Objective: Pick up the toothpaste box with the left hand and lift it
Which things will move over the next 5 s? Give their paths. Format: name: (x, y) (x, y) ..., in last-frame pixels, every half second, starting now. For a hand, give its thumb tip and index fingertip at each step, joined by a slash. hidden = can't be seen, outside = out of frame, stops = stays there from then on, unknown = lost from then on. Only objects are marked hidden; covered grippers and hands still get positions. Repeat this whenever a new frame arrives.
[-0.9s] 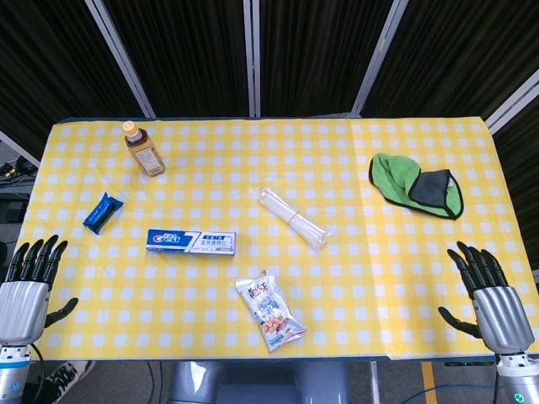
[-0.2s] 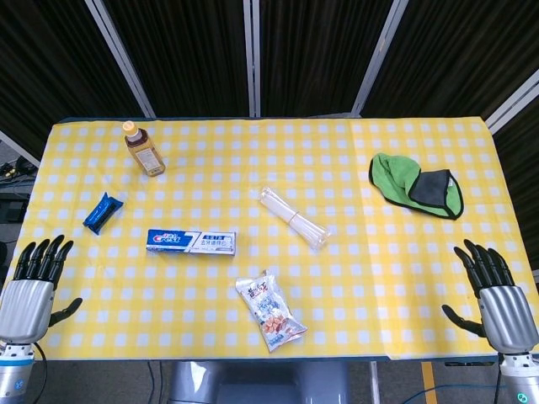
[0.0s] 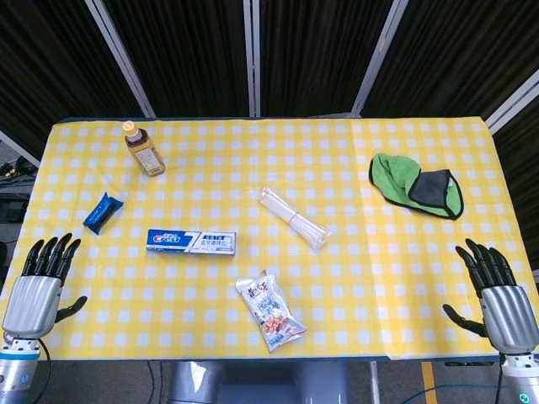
blue and white toothpaste box: (191, 242) (191, 242) (191, 242) (191, 242) (190, 240) (182, 225) (169, 205) (161, 181) (155, 171) (164, 197) (171, 219)
blue and white toothpaste tube: hidden hidden hidden hidden hidden hidden hidden (239, 200) (248, 187) (252, 181) (252, 181)
left robot hand: (85, 298)/(79, 241) (115, 275)/(123, 220) (141, 268)/(159, 216) (158, 265)/(174, 221) (170, 253)/(180, 224) (163, 239)/(172, 209) (148, 218)/(161, 188) (143, 199)/(160, 168) (137, 190)/(156, 159) (142, 212)/(157, 179) (134, 240)/(142, 202)
right robot hand: (444, 306)/(456, 247) (444, 307)/(456, 248) (447, 306)/(461, 246) (452, 303)/(469, 243) (455, 302)/(473, 241) (454, 303)/(471, 243) (454, 303)/(472, 243) (453, 304)/(471, 243) (453, 304)/(470, 244) stops

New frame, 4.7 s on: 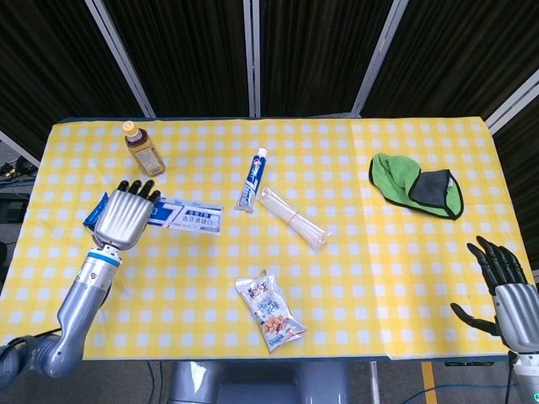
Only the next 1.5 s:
blue and white toothpaste box: (170, 214) (172, 222) (174, 230) (176, 237)
left robot hand: (146, 226)/(158, 193) (126, 249)/(131, 208) (107, 272)/(103, 224) (88, 295)/(76, 240)
right robot hand: (451, 305)/(468, 245) (449, 305)/(464, 245) (446, 305)/(460, 246) (444, 306)/(456, 247)

